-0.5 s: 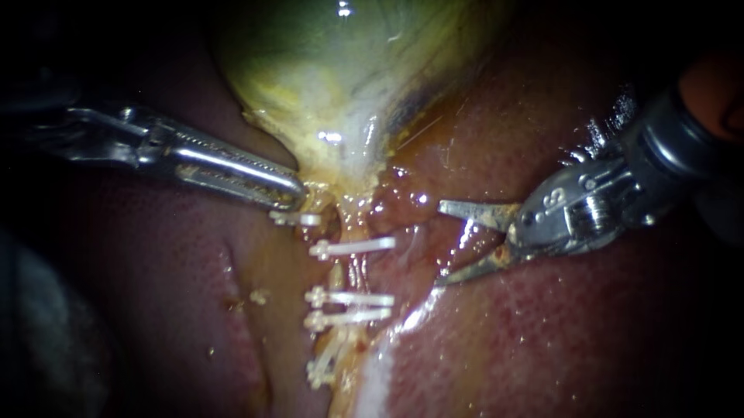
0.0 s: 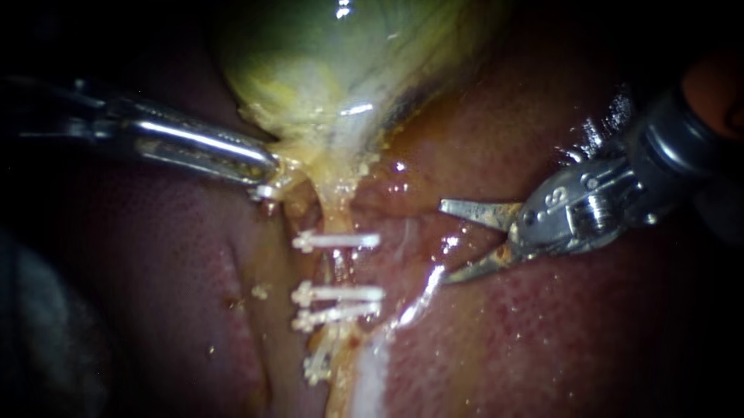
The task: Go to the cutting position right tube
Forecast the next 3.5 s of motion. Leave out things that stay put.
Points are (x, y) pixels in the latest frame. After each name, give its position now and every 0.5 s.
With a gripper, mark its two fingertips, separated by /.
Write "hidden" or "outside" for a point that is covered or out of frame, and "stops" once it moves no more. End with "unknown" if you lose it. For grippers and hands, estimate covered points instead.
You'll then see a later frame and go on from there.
pale tube with three white clips: (342, 279) (337, 270) (331, 261) (331, 261) (326, 261) (316, 259) (308, 261) (305, 262)
left gripper: (278, 163)/(271, 181) (272, 146)/(264, 166) (266, 129)/(257, 151) stops
right gripper: (441, 206)/(439, 282) (416, 208)/(406, 285) (391, 211)/(373, 288) (362, 224)/(328, 289) (330, 233)/(286, 285) (296, 235)/(247, 273) (277, 240)/(225, 276) (271, 245)/(219, 283)

